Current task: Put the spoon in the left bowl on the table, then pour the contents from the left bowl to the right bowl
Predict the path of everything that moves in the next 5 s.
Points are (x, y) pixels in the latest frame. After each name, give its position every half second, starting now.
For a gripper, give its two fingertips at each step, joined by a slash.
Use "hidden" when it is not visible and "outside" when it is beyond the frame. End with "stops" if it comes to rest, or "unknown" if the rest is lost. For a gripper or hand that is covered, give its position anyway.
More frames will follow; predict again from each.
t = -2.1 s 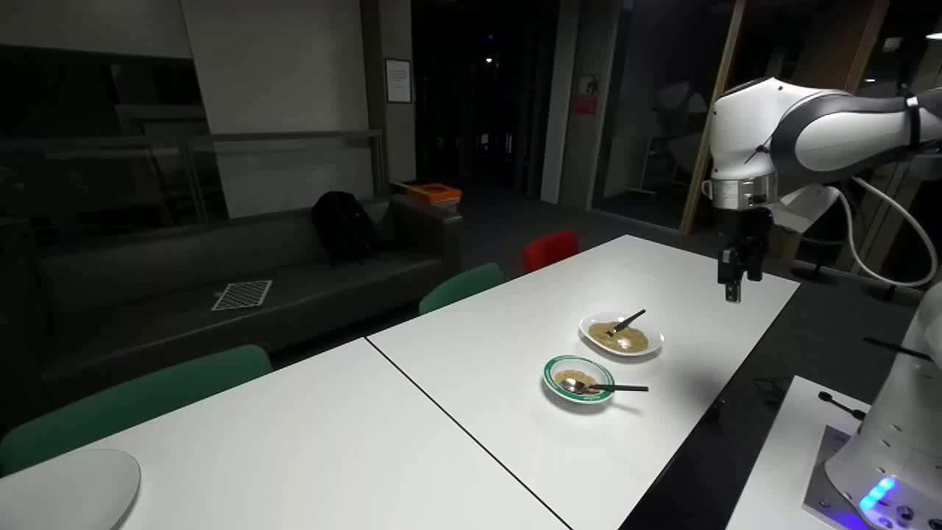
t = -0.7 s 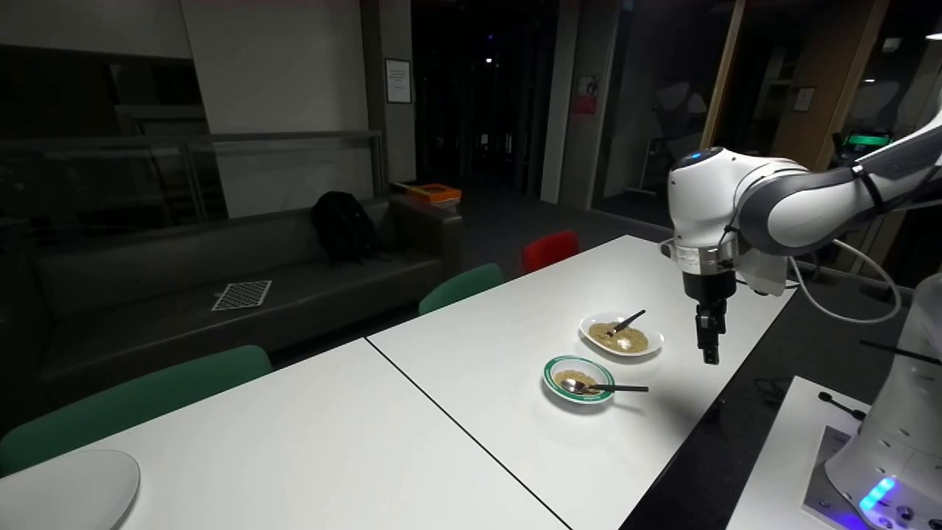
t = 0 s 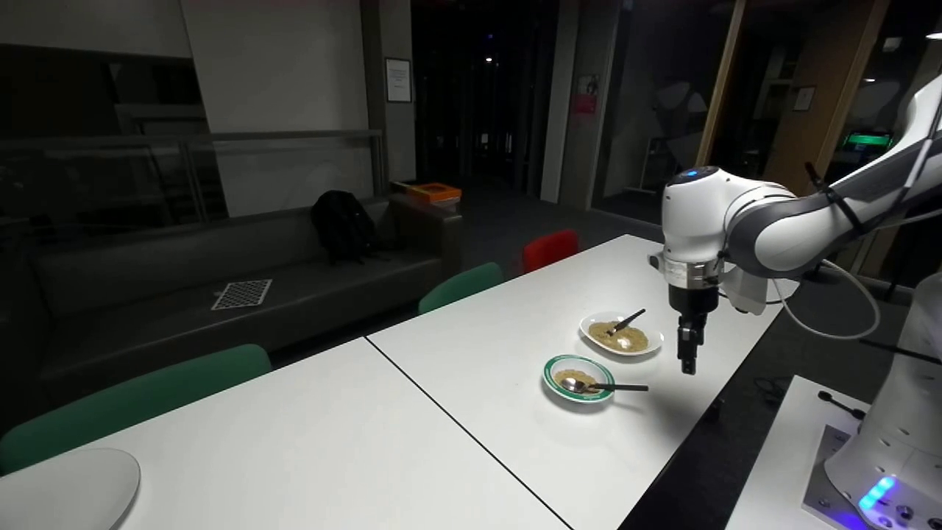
gripper: (695, 343)/(687, 370) (669, 355)/(658, 380) (648, 360)/(638, 385) (642, 365)/(632, 389) (628, 362)/(619, 389) (627, 362)/(618, 388) (629, 377)/(621, 403) (627, 380)/(617, 407) (618, 375)/(609, 400) (617, 376)/(608, 398) (613, 378)/(608, 392)

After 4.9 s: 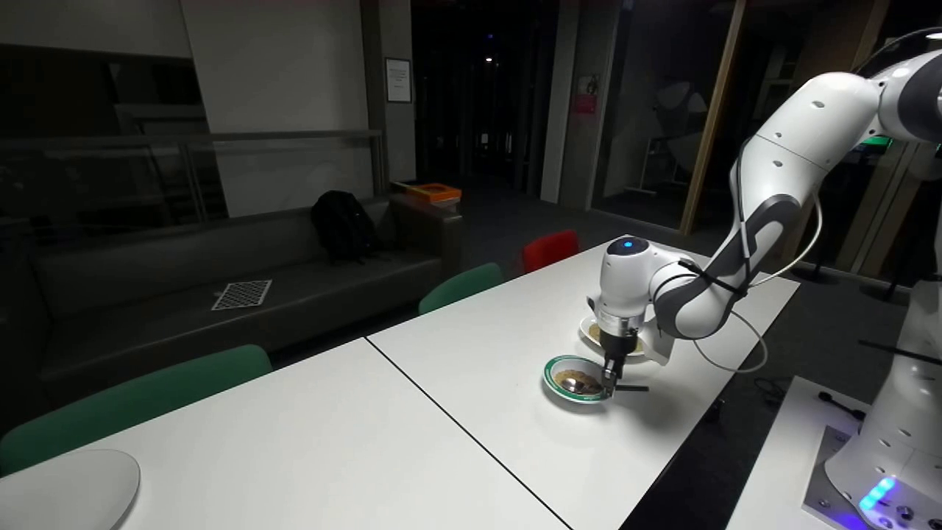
metal spoon with black handle: (601, 387) (602, 384) (604, 378) (605, 365) (606, 352) (621, 351) (627, 361) (619, 354) (615, 344) (616, 337) (618, 331)
gripper: (615, 376)/(607, 394) (611, 383)/(610, 386) (612, 382)/(610, 386) (609, 369)/(608, 372) (612, 352)/(610, 356) (629, 346)/(628, 350) (637, 362)/(636, 367) (624, 349)/(624, 354) (621, 345)/(621, 350) (616, 338)/(615, 343) (623, 329)/(622, 334)

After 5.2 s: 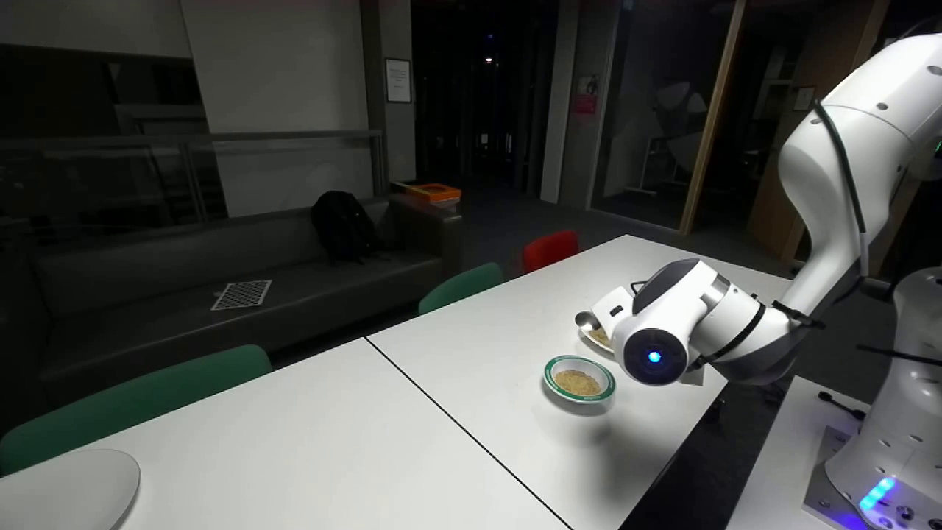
metal spoon with black handle: (618, 328) (619, 336) (620, 344) (601, 353) (582, 361) (564, 370) (553, 382) (548, 396) (548, 408) (549, 415) (542, 409)
gripper: (627, 325)/(626, 330) (631, 326)/(631, 331) (630, 346)/(628, 351) (612, 358)/(609, 362) (588, 365)/(585, 368) (572, 371)/(569, 374) (559, 383)/(555, 386) (553, 397)/(549, 399) (557, 410)/(554, 413) stops

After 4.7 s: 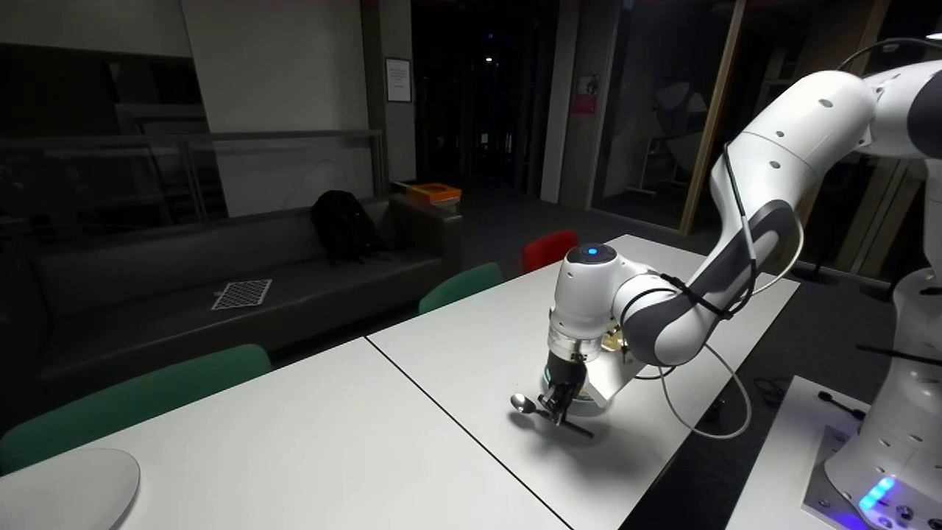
metal spoon with black handle: (549, 415) (535, 404) (533, 400) (536, 410) (540, 420) (540, 423) stops
gripper: (557, 417)/(554, 421) (545, 408)/(542, 411) (542, 403)/(539, 406) (546, 415)/(542, 418) (549, 425)/(546, 428) (551, 425)/(545, 431) (557, 415)/(536, 435) (552, 395)/(524, 417) (572, 380)/(549, 411) (578, 372)/(559, 406) (577, 373)/(561, 409)

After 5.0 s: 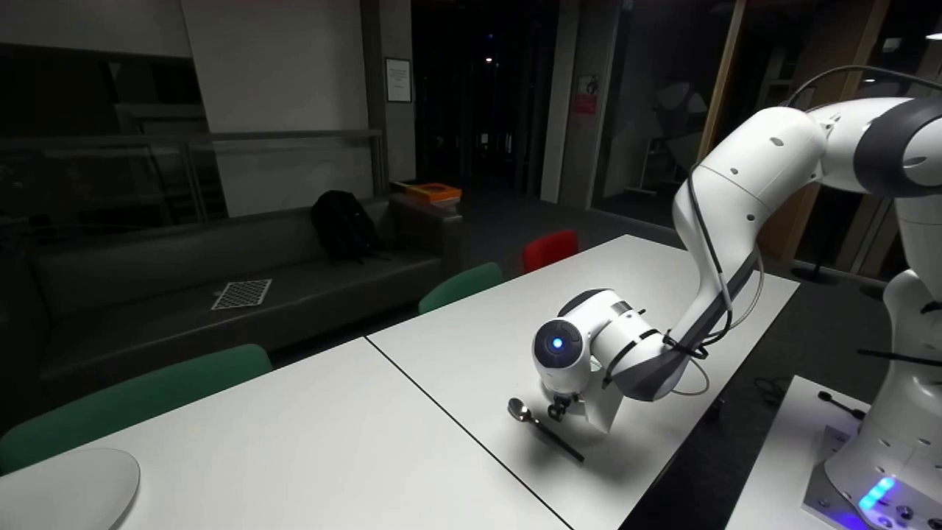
gripper: (577, 373)/(561, 409) (574, 368)/(560, 404) (571, 371)/(559, 403) (567, 382)/(563, 394) (568, 377)/(566, 383) (570, 374)/(569, 378) (573, 374)/(571, 378) (574, 373)/(573, 377) (571, 366)/(570, 371) (566, 351)/(565, 356) (565, 326)/(563, 331)

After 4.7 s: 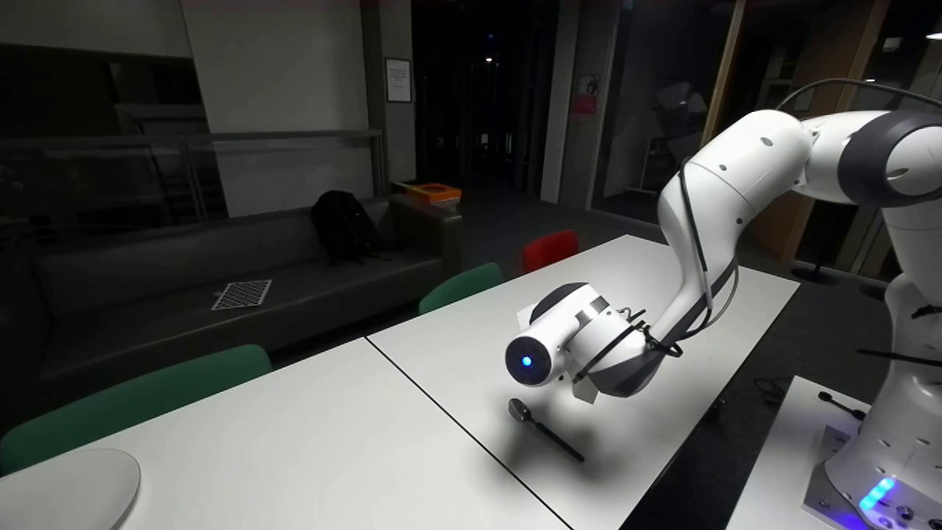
gripper: (565, 340)/(563, 344) (568, 316)/(565, 320) (577, 299)/(575, 303) (586, 296)/(584, 300) (595, 299)/(593, 302) (601, 297)/(599, 301) stops

